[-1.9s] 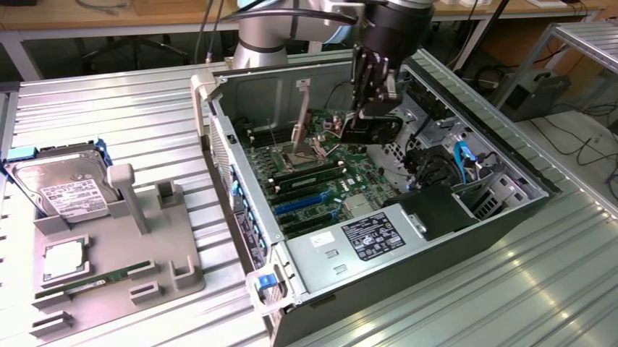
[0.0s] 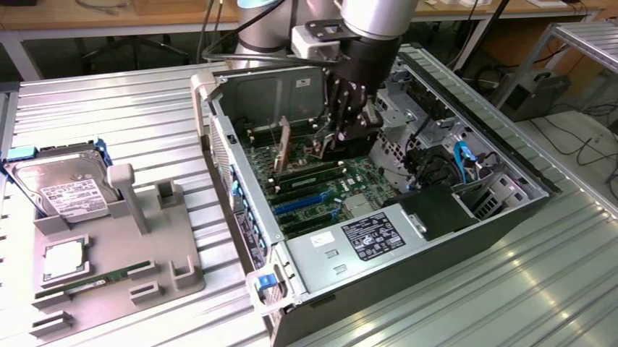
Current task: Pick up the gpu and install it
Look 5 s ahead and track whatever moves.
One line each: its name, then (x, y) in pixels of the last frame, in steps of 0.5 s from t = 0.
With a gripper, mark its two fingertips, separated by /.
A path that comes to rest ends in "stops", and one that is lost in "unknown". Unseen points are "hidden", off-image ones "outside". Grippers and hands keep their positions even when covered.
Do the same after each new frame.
black graphics card: (331, 147) (325, 159) (318, 169) (311, 178) (308, 182) (305, 186) (303, 189) stops
gripper: (332, 140)/(337, 148) (324, 149)/(328, 157) (322, 160)/(326, 168) (312, 171)/(317, 179) (309, 175)/(314, 183) (308, 180)/(312, 188) stops

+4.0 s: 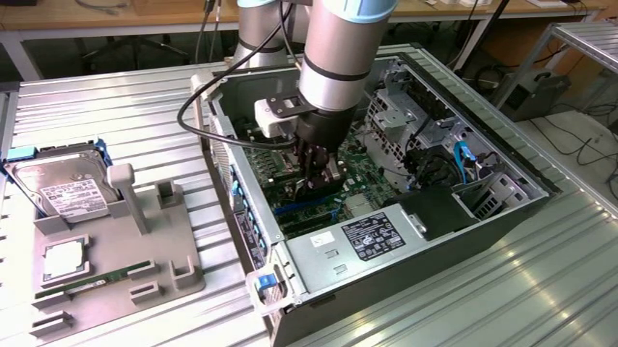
gripper: (305, 184)/(309, 192) (304, 185)/(308, 193) (305, 181)/(309, 189) (301, 186)/(305, 194) (304, 186)/(308, 194) (305, 174)/(312, 185) (301, 180)/(301, 180) (299, 182)/(300, 182) (299, 183)/(299, 183) (298, 184)/(298, 184) (299, 175)/(300, 175)

